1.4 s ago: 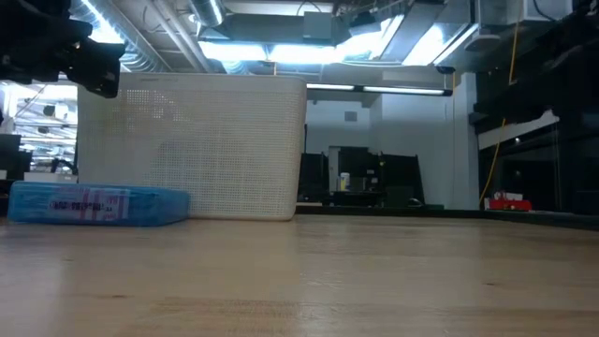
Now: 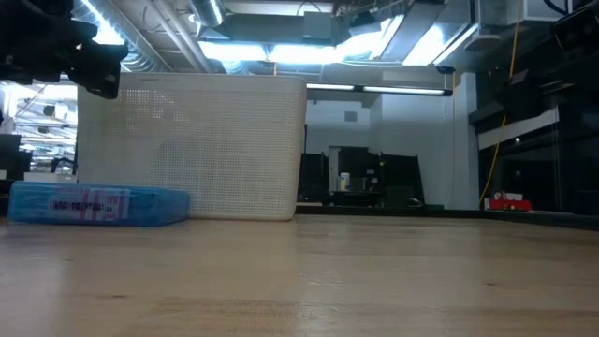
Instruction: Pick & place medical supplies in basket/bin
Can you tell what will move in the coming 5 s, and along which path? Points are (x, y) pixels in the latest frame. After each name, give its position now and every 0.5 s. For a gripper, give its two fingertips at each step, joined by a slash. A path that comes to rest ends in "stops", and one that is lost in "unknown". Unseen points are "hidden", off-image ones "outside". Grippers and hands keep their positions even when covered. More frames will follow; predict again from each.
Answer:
right gripper: (510, 117)/(521, 120) (510, 118)/(521, 120) (510, 119)/(521, 121) (515, 127)/(526, 129) (518, 133)/(530, 134) stops

